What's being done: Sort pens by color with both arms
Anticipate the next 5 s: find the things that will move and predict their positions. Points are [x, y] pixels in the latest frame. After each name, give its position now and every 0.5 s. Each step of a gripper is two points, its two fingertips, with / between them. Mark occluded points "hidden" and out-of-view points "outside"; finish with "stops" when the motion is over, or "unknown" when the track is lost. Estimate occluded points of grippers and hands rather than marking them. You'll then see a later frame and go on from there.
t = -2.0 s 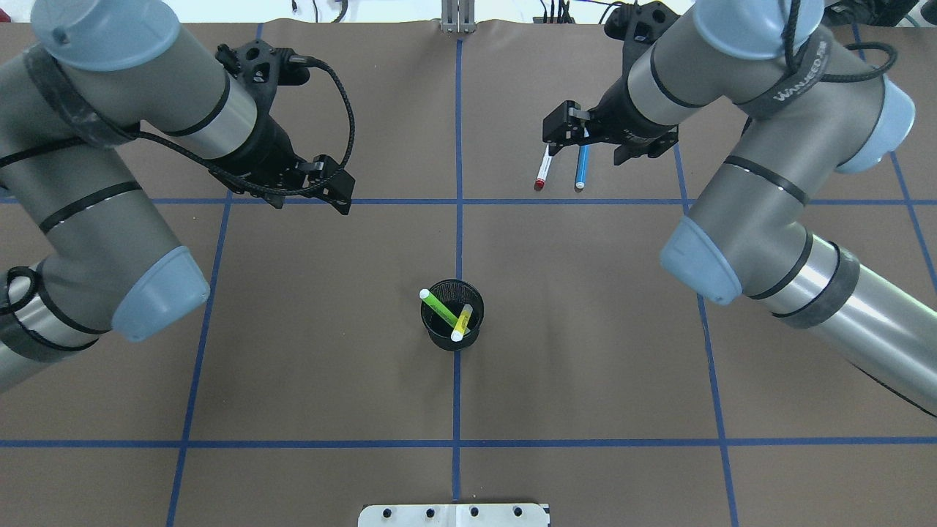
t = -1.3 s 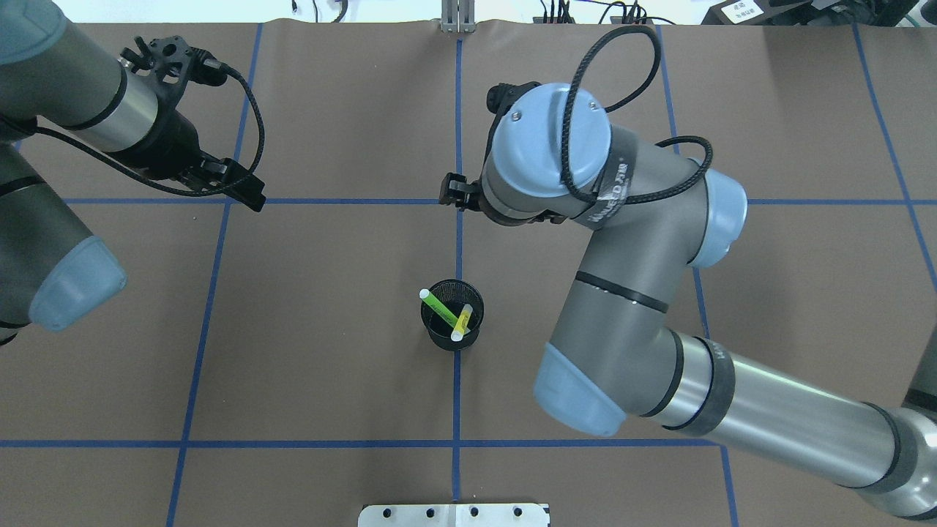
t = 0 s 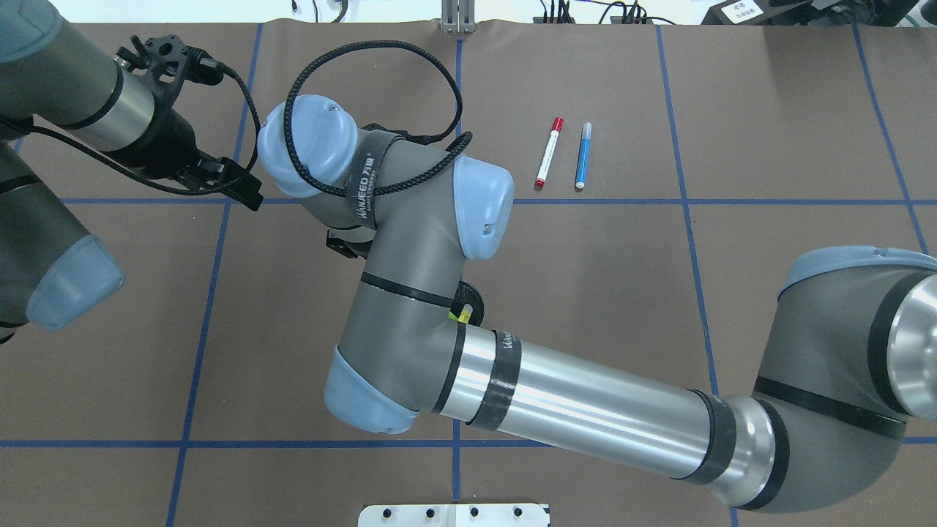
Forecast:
robot's right gripper: [385, 260]/[424, 260] [397, 266]/[432, 263] [404, 272]/[435, 270] [410, 280]/[439, 278] [414, 286]/[440, 284] [417, 293]/[442, 290] [423, 299]/[441, 297] [426, 298]/[437, 297] [425, 289]/[437, 287] [420, 253]/[433, 252] [425, 201]/[439, 199]

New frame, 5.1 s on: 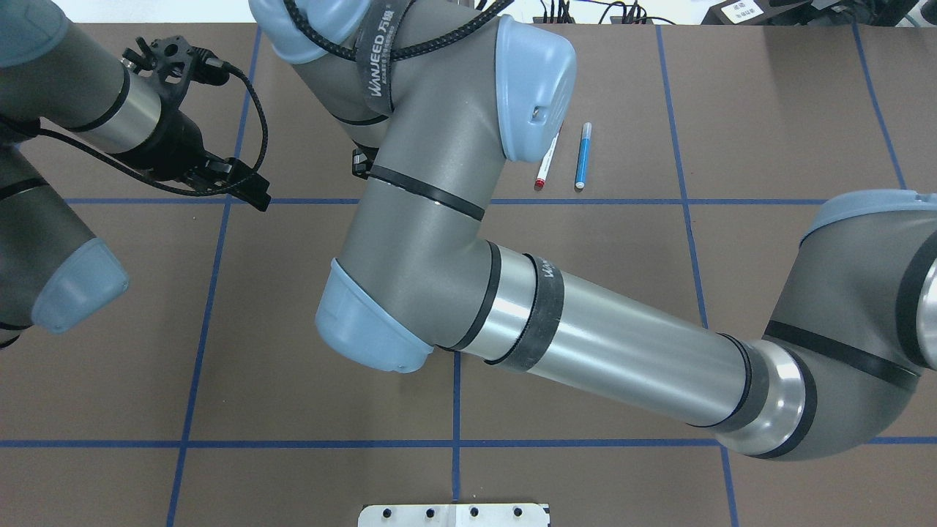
green marker: hidden [467, 143] hidden hidden [489, 102] [500, 117] [515, 137] [529, 156] hidden hidden hidden
robot's left gripper: [210, 188]/[265, 204] [211, 188]/[266, 205] [211, 188]/[266, 205] [213, 189]/[268, 205] [213, 190]/[268, 206] [213, 190]/[268, 206] [213, 190]/[268, 206] [214, 189]/[270, 204] [230, 190]/[290, 193] [264, 216]/[326, 211] [318, 261]/[386, 251]
robot's right gripper: [427, 192]/[441, 191] [439, 139]/[453, 137] [460, 107]/[472, 106] [478, 88]/[489, 88] [488, 94]/[499, 94] [491, 105]/[501, 105] [476, 106]/[508, 107] [446, 105]/[499, 107] [436, 95]/[492, 99] [487, 75]/[548, 74] [560, 71]/[622, 64]

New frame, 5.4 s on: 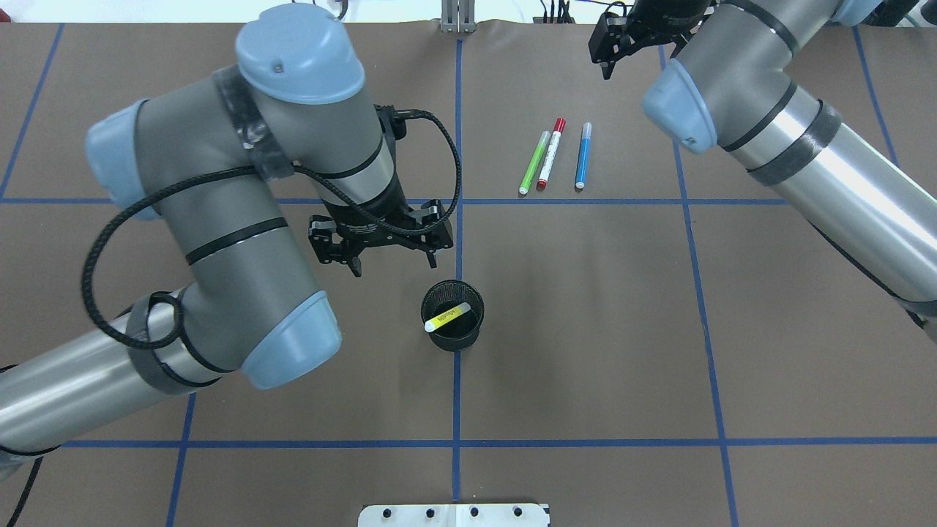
yellow marker: [447, 316] [447, 316] [447, 316] [447, 316] [447, 316] [447, 316] [447, 316] [447, 315] [443, 309] [442, 309] [430, 295]
robot's left gripper: [361, 270]/[429, 263] [387, 272]/[449, 275] [392, 286]/[442, 296] [406, 303]/[447, 314] [410, 309]/[447, 319] [414, 316]/[445, 324] [416, 323]/[446, 331] [421, 325]/[443, 331] [428, 326]/[439, 329] [430, 324]/[441, 327] [413, 317]/[426, 320]
robot's right gripper: [609, 74]/[671, 66] [652, 76]/[716, 63] [655, 76]/[719, 63] [655, 78]/[719, 64] [653, 80]/[717, 67] stops

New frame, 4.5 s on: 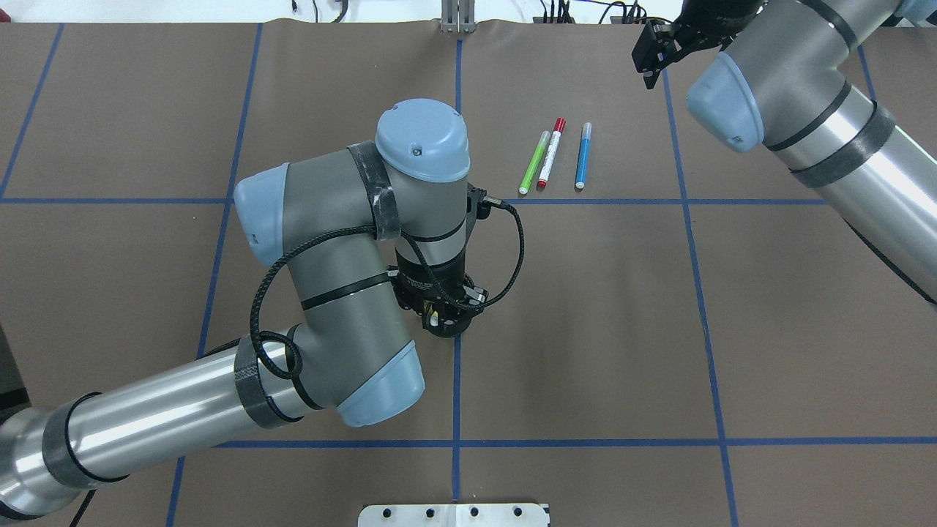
yellow marker: [442, 309] [430, 294] [418, 260] [417, 217] [441, 178] [457, 161] [471, 151] [484, 141] stops
robot's left gripper: [429, 324]/[441, 327] [412, 316]/[425, 320] [395, 286]/[409, 290] [394, 244]/[407, 247] [421, 202]/[432, 205] [451, 157]/[461, 159] [471, 134]/[481, 137] [474, 130]/[486, 133] [461, 126]/[505, 138] [461, 122]/[511, 134] [432, 125]/[487, 136]

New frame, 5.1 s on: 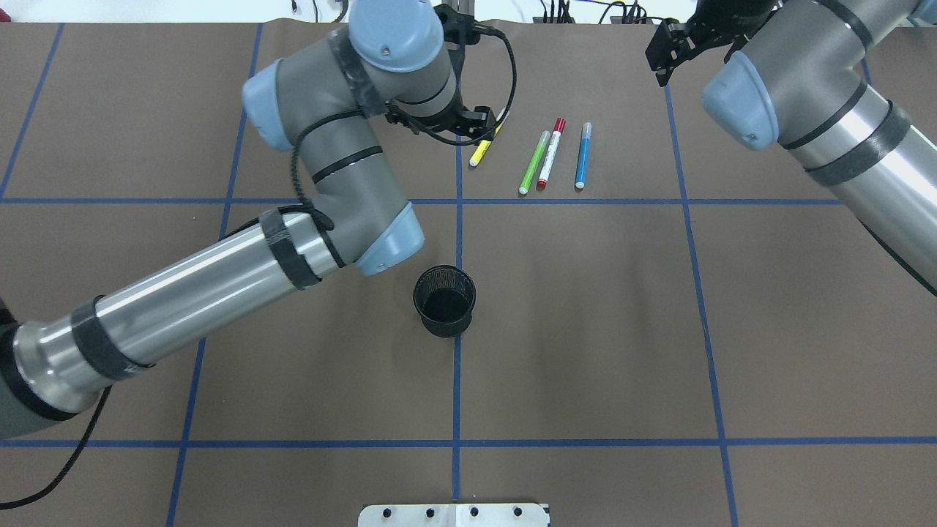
robot's left gripper: [416, 129]/[471, 140] [276, 127]/[335, 144] [99, 86]/[157, 113] outside outside outside stops
robot's right gripper: [664, 81]/[727, 67] [756, 57]/[817, 39] [886, 69]/outside outside outside outside outside outside stops

